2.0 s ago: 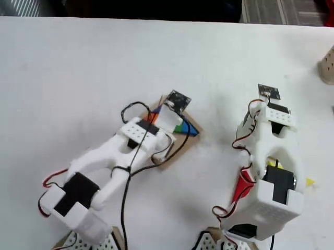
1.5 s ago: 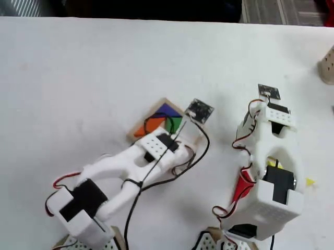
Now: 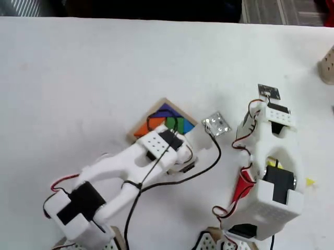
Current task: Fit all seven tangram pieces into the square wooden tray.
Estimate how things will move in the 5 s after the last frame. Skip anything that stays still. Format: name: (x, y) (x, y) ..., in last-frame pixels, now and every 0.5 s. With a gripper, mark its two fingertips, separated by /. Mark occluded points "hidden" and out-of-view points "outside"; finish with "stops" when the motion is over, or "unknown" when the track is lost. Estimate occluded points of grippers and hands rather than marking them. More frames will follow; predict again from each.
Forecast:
square wooden tray: (165, 134) (166, 134) (168, 129) (171, 117) stops
purple triangle: (166, 111) (165, 111) (164, 107) (162, 97) (164, 95) (166, 96) (166, 96) hidden (166, 96) stops
orange parallelogram: (149, 127) (149, 127) (150, 123) (152, 113) stops
green square: (174, 125) hidden hidden hidden hidden (176, 108) (176, 108) hidden (176, 108) stops
small blue triangle: (189, 128) hidden hidden hidden hidden hidden hidden (191, 108) stops
left gripper: (182, 154)/(177, 148) (184, 148)/(179, 143) (186, 139)/(181, 134) (188, 126)/(183, 122) (189, 123)/(184, 119) (190, 124)/(185, 121) (198, 123)/(193, 120) (180, 111)/(174, 108) (142, 106)/(136, 103) (130, 107)/(123, 106) (138, 111)/(131, 110)

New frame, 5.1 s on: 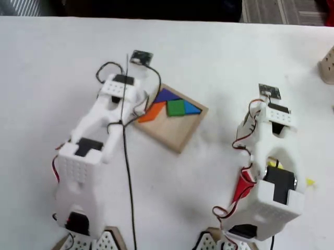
square wooden tray: (170, 118) (177, 121) (181, 121) stops
purple triangle: (166, 96) (165, 102) (164, 106) stops
orange parallelogram: (151, 112) (158, 121) (162, 126) stops
left gripper: (140, 112)/(134, 110) (147, 132)/(141, 129) (134, 144)/(128, 141) (109, 144)/(102, 143) (104, 144)/(97, 143) (99, 145)/(92, 144) stops
right gripper: (251, 152)/(257, 154) (251, 152)/(257, 154) (251, 152)/(258, 153) (252, 152)/(263, 153) (257, 153)/(273, 153) (261, 155)/(282, 154) (261, 152)/(283, 151) (262, 149)/(284, 149) (266, 144)/(285, 148) (269, 139)/(287, 148) (272, 134)/(288, 144)

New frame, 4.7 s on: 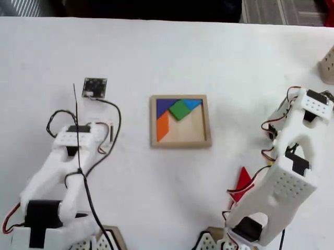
small tan triangle: hidden hidden (278, 129) (274, 130) (260, 130) (245, 128) (244, 128) (245, 128) stops
right gripper: (271, 137)/(287, 147) (273, 131)/(288, 142) (275, 126)/(289, 138) (274, 126)/(286, 136) (261, 125)/(274, 133) (237, 118)/(253, 121) (232, 115)/(249, 115) (237, 120)/(251, 123) (240, 124)/(253, 127) (241, 125)/(255, 129) (242, 125)/(256, 129)

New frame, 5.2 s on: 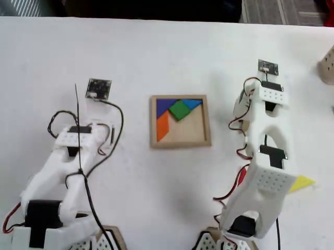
small tan triangle: (247, 127) (247, 127) (247, 127) (242, 128) (214, 129) (187, 129) (173, 129) hidden hidden hidden hidden
right gripper: (242, 125)/(256, 129) (241, 126)/(255, 129) (243, 126)/(253, 129) (241, 128)/(249, 130) (213, 128)/(221, 129) (185, 129)/(193, 128) (172, 129)/(180, 126) (172, 129)/(181, 127) (173, 131)/(183, 129) (175, 133)/(185, 131) (172, 124)/(183, 122)

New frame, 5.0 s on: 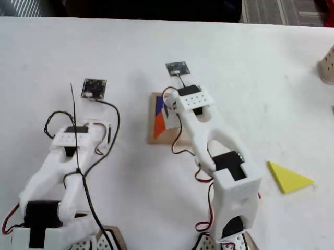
large yellow triangle: (289, 179) (289, 179) (289, 179) (289, 179) (289, 179) (288, 178) (287, 173) (283, 169) (274, 166) (267, 164) (268, 169)
right gripper: (172, 124)/(183, 122) (207, 132)/(218, 130) (253, 167)/(264, 166) (281, 184)/(291, 186) (280, 179)/(289, 188) (281, 167)/(294, 182) (282, 161)/(294, 175) (279, 154)/(291, 167) (272, 146)/(285, 155) (266, 144)/(280, 151) (264, 165)/(277, 171)

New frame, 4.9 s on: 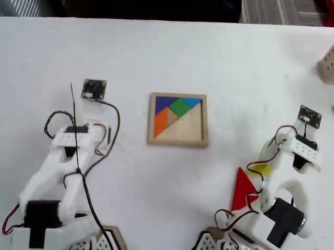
large yellow triangle: (268, 169) (265, 169) (264, 170) (264, 170) (265, 170) (266, 171) (266, 171) (262, 170) (256, 168) (255, 163) (241, 146)
right gripper: (264, 165)/(278, 171) (261, 165)/(276, 171) (260, 163)/(274, 170) (258, 162)/(272, 169) (258, 163)/(272, 170) (262, 166)/(275, 172) (262, 165)/(274, 172) (258, 163)/(270, 169) (252, 160)/(263, 165) (253, 154)/(262, 157) (239, 138)/(248, 141)

